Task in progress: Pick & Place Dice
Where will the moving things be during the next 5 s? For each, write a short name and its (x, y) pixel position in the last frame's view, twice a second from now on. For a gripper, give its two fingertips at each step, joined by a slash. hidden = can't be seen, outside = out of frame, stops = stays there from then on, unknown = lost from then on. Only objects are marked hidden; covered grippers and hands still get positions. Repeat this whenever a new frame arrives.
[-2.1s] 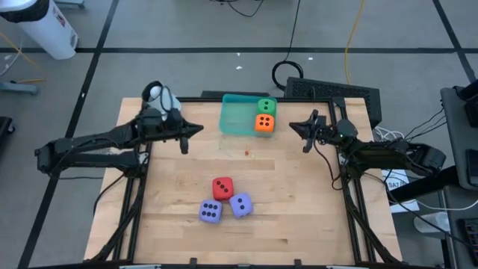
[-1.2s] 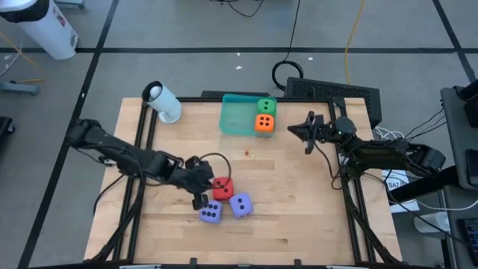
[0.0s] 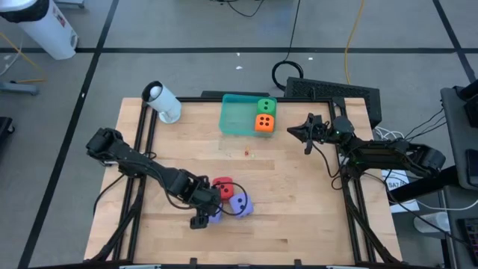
robot's left gripper: (208, 197)/(208, 219) (210, 199)/(209, 221) (212, 202)/(211, 223) (215, 204)/(213, 225) (219, 199)/(218, 221) (217, 197)/(216, 219) (210, 198)/(208, 220) (209, 197)/(207, 218) (208, 195)/(210, 216) (210, 198)/(214, 219) (209, 200)/(212, 221)

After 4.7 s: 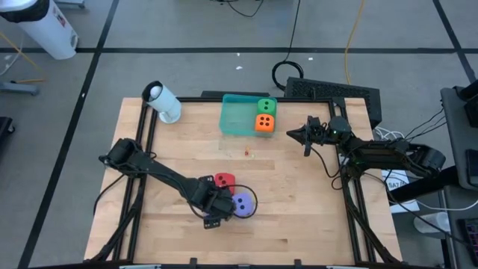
purple die: (212, 211) (211, 212) (211, 214) (212, 216) (213, 217) (213, 219) (211, 216) (211, 216) (212, 218) (213, 220) (215, 221)
robot's left gripper: (209, 197)/(213, 217) (211, 200)/(214, 221) (214, 201)/(215, 223) (213, 202)/(210, 224) (211, 205)/(206, 226) (217, 205)/(213, 226) (213, 202)/(213, 223) stops

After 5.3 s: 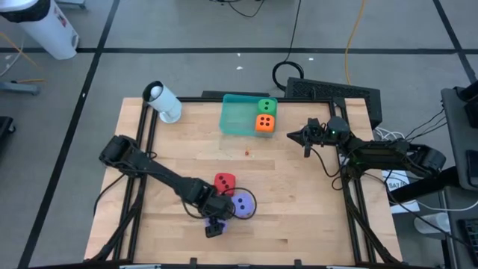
purple die: (216, 222) (217, 224) (220, 208) (225, 151) (229, 106) (228, 107) (230, 111) (234, 117) (236, 122) stops
robot's left gripper: (213, 211)/(217, 230) (215, 216)/(216, 229) (221, 206)/(221, 220) (223, 132)/(226, 145) (226, 85)/(231, 97) (230, 97)/(231, 105) (230, 111)/(229, 120) (238, 109)/(237, 122) (239, 113)/(239, 113) (221, 111)/(221, 111) (218, 118)/(218, 118)

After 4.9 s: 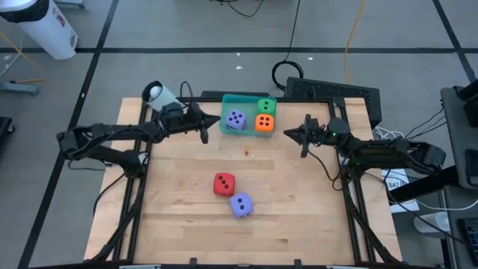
red die: (224, 185) (224, 185) (224, 185) (224, 185) (224, 185) (224, 185) (224, 185) (223, 187) (222, 186) (222, 182) (224, 163)
robot's left gripper: (220, 117)/(220, 117) (216, 118)/(216, 118) (194, 110)/(194, 110) (195, 113)/(195, 113) (195, 115)/(195, 115) (196, 115)/(196, 116) (196, 117)/(196, 118) (198, 121)/(198, 122) (199, 124)/(199, 125) (201, 130)/(201, 131) (201, 132)/(201, 133)
robot's right gripper: (284, 130)/(284, 130) (279, 132)/(279, 132) (275, 133)/(275, 133) (256, 146)/(257, 143) (228, 167)/(231, 155) (220, 185)/(221, 166) (221, 188)/(224, 168) (221, 192)/(224, 173) (221, 190)/(223, 172) (218, 181)/(219, 171) (221, 171)/(222, 162)

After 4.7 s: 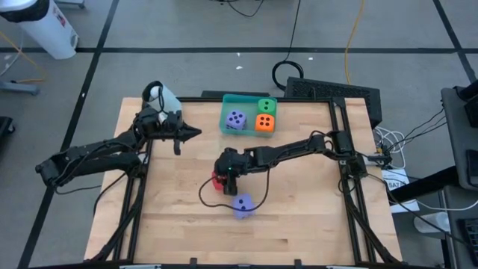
purple die: (235, 121) (235, 121) (235, 121) (235, 122) (236, 123) (236, 124) (234, 129) stops
red die: (223, 179) (226, 153) (235, 109) (240, 96) (239, 100) (239, 104) (235, 110) (231, 113) stops
robot's left gripper: (201, 131)/(201, 132) (201, 133)/(201, 134) (201, 132)/(201, 133) (204, 140)/(204, 141) (205, 139)/(205, 140) (205, 134)/(205, 135) (204, 130)/(204, 131) (204, 130)/(204, 131) (203, 124)/(203, 124) (215, 129)/(215, 130) (218, 128)/(218, 128)
robot's right gripper: (219, 178)/(220, 168) (222, 156)/(223, 147) (234, 100)/(237, 92) (235, 88)/(239, 81) (233, 97)/(236, 90) (234, 104)/(236, 97) (231, 111)/(233, 102) (230, 111)/(233, 100) (241, 117)/(241, 116) (248, 124)/(248, 124) (242, 128)/(242, 128)

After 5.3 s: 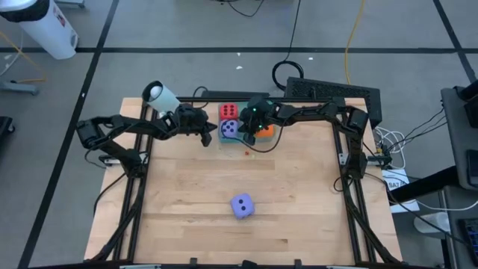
robot's left gripper: (217, 127)/(217, 127) (215, 124)/(215, 124) (219, 121)/(219, 121) (222, 124)/(222, 125) (221, 124)/(221, 124) (219, 126)/(219, 126) (218, 125)/(218, 125) (218, 127)/(219, 128) (213, 125)/(214, 125) (208, 126)/(209, 127) (212, 147)/(212, 148)
robot's right gripper: (238, 129)/(238, 129) (241, 116)/(241, 116) (241, 110)/(241, 110) (237, 112)/(237, 112) (240, 109)/(240, 109) (269, 108)/(269, 108) (276, 118)/(276, 118) (272, 124)/(272, 124) (273, 116)/(274, 116) (265, 143)/(267, 137) (250, 193)/(246, 173)

